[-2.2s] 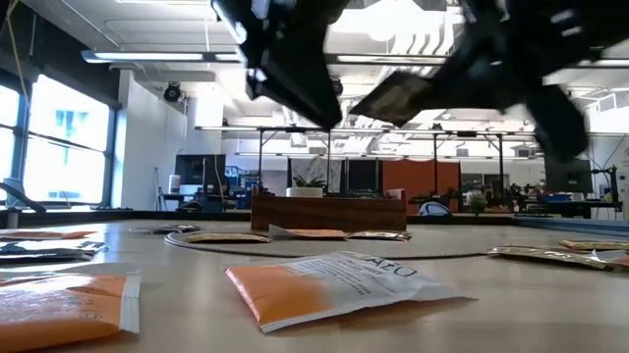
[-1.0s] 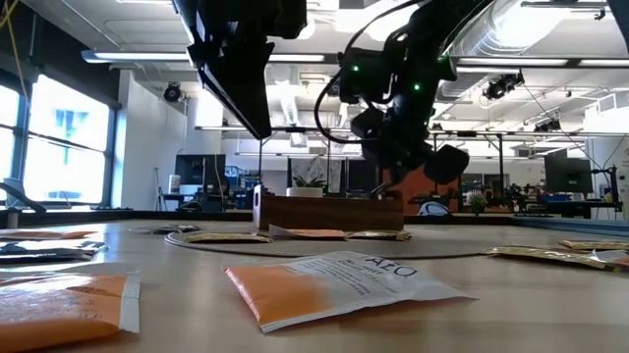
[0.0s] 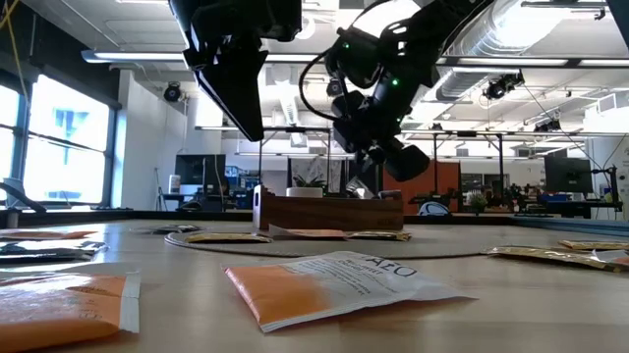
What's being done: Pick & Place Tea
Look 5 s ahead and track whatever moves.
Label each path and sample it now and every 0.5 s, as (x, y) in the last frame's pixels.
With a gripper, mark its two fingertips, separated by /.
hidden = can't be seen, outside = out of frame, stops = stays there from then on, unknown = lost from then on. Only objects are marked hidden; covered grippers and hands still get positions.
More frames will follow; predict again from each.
dark foil tea packet: (361, 190) (361, 190) (361, 190) (361, 192) (362, 194) (363, 198) (366, 191) (372, 186) (377, 185) (378, 190) (372, 206)
robot's right gripper: (367, 169)/(361, 162) (374, 164)/(372, 160) (362, 164)/(361, 164) (356, 176)/(354, 174) (360, 175)/(358, 176) (357, 186)/(355, 186) (361, 183)/(361, 183) (379, 176)/(379, 176) (374, 167)/(374, 166) (378, 169)/(377, 167) (367, 161)/(361, 154)

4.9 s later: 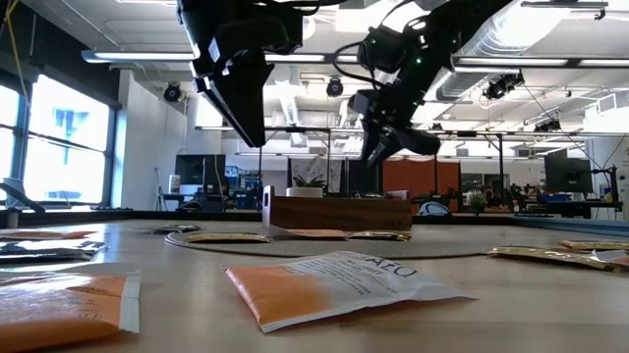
dark foil tea packet: (49, 252) (49, 252) (49, 252) (49, 252) (44, 253) (38, 254) (33, 253) (20, 252) (20, 252) (14, 248) (85, 246)
robot's left gripper: (256, 144)/(262, 144) (212, 120)/(214, 120) (135, 96)/(131, 92) (4, 157)/outside (62, 200)/(38, 200) outside outside outside outside outside (56, 254)/(35, 266)
robot's right gripper: (371, 166)/(364, 160) (362, 124)/(359, 118) (394, 91)/(387, 94) (399, 48)/(392, 49) (389, 38)/(381, 41) (389, 45)/(381, 47) (389, 46)/(382, 48) (389, 46)/(382, 48) (390, 49)/(382, 51) (386, 47)/(379, 50) (307, 131)/(300, 128)

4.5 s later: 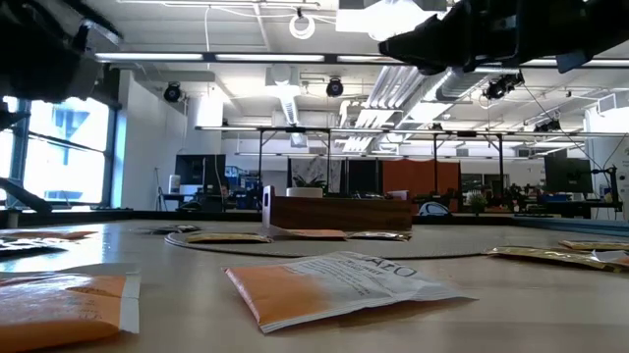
dark foil tea packet: (14, 248) (85, 246) (155, 243) (226, 241) (233, 242) (243, 237) (244, 242) (244, 244) stops
yellow tea packet: (228, 238) (232, 238) (235, 238) (239, 237) (245, 236) (249, 236) stops
robot's left gripper: outside (56, 254)/(35, 266) (154, 234)/(142, 241) (178, 248)/(170, 258) (193, 243)/(186, 254) (201, 242)/(196, 252) (230, 238)/(226, 247) (257, 154)/(258, 155) (215, 124)/(216, 124) (188, 205)/(191, 208) (197, 216)/(195, 221)
robot's right gripper: (386, 47)/(379, 50) (307, 131)/(300, 128) (279, 228)/(272, 219) (270, 234)/(256, 213) (272, 236)/(259, 216) (285, 238)/(268, 219) (279, 234)/(263, 217) (292, 237)/(290, 235) (293, 216)/(293, 215) (303, 221)/(303, 221) (313, 231)/(305, 225)

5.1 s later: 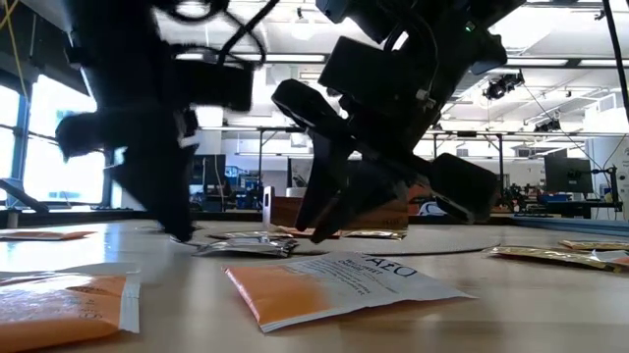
dark foil tea packet: (246, 247) (251, 240) (257, 232) (284, 211) (326, 179) (367, 148) (378, 168) (378, 187) (375, 189) (375, 195) (374, 200)
robot's left gripper: (189, 229)/(187, 234) (208, 257)/(208, 257) (217, 252)/(217, 252) (223, 250)/(223, 250) (224, 248)/(224, 248) (228, 248)/(228, 248) (230, 248)/(230, 248) (245, 236)/(245, 236) (242, 237)/(243, 237) (252, 224)/(252, 224) (340, 100)/(340, 100)
robot's right gripper: (314, 233)/(303, 224) (300, 257)/(281, 238) (285, 245)/(271, 226) (294, 232)/(293, 230) (355, 159)/(354, 157) (382, 133)/(381, 133) (383, 155)/(383, 155) (386, 188)/(386, 188) (381, 185)/(381, 185) (379, 172)/(380, 172) (361, 159)/(362, 159)

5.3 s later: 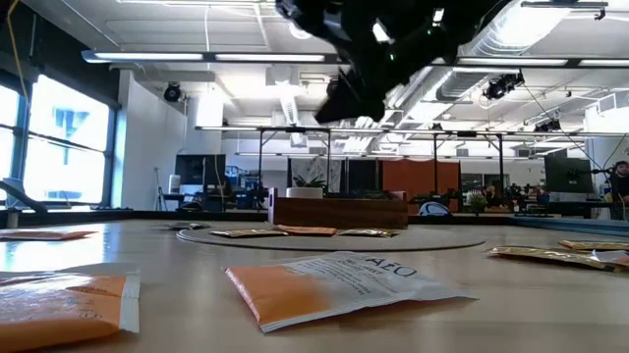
robot's left gripper: (379, 57)/(379, 57) (389, 16)/(389, 16) (371, 56)/(371, 56) (348, 72)/(348, 72) (241, 82)/(241, 82) (141, 97)/(141, 97) (131, 146)/(131, 146) (178, 179)/(181, 180) (171, 220)/(171, 229) (176, 225)/(177, 232) (172, 234)/(172, 234)
robot's right gripper: (317, 117)/(320, 121) (303, 107)/(307, 112) (296, 103)/(299, 108) (298, 100)/(300, 105) (324, 92)/(324, 98) (398, 113)/(397, 116) (404, 101)/(401, 103) (399, 98)/(396, 100) (396, 120)/(393, 121) stops

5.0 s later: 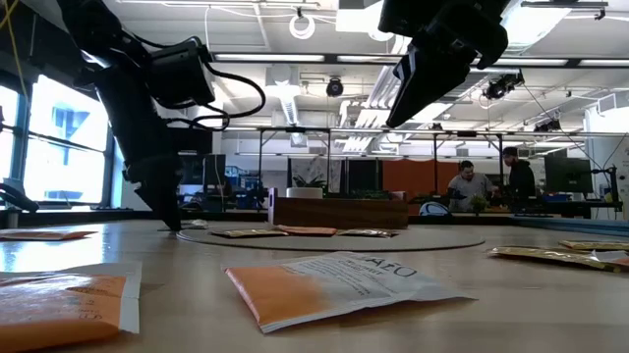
dark foil tea packet: (185, 226) (218, 222) (246, 202) (243, 203) (255, 206) (269, 226) (271, 227) (280, 222) (299, 207) (317, 191) (341, 189)
round flat mat: (331, 236) (347, 237) (347, 237) (347, 237) (347, 237) (347, 237) (349, 237) (353, 236) stops
yellow tea packet: (250, 233) (269, 234) (269, 234) (270, 235) (275, 235) (275, 235) (276, 235) (280, 235) (284, 235) stops
orange and white tea packet: (303, 230) (321, 230) (321, 230) (321, 230) (321, 230) (321, 230) (327, 230) (337, 230) (343, 230) (349, 230) (350, 229)
gold foil tea packet: (367, 232) (384, 232) (384, 232) (384, 232) (384, 232) (384, 232) (387, 232) (391, 232) (394, 232) stops
robot's left gripper: (172, 234)/(172, 234) (217, 207)/(217, 207) (246, 168)/(246, 168) (239, 173)/(239, 173) (241, 173)/(241, 173) (242, 173)/(242, 173) (241, 220)/(241, 220) (249, 233)/(249, 233) (251, 233)/(251, 233) (253, 180)/(253, 180) (253, 142)/(253, 142)
robot's right gripper: (395, 123)/(392, 124) (395, 123)/(392, 124) (341, 135)/(338, 132) (276, 183)/(276, 177) (266, 172)/(265, 168) (275, 182)/(275, 180) (293, 205)/(285, 194) (294, 232)/(288, 216) (294, 225)/(292, 222) (323, 203)/(322, 202) (362, 113)/(362, 112)

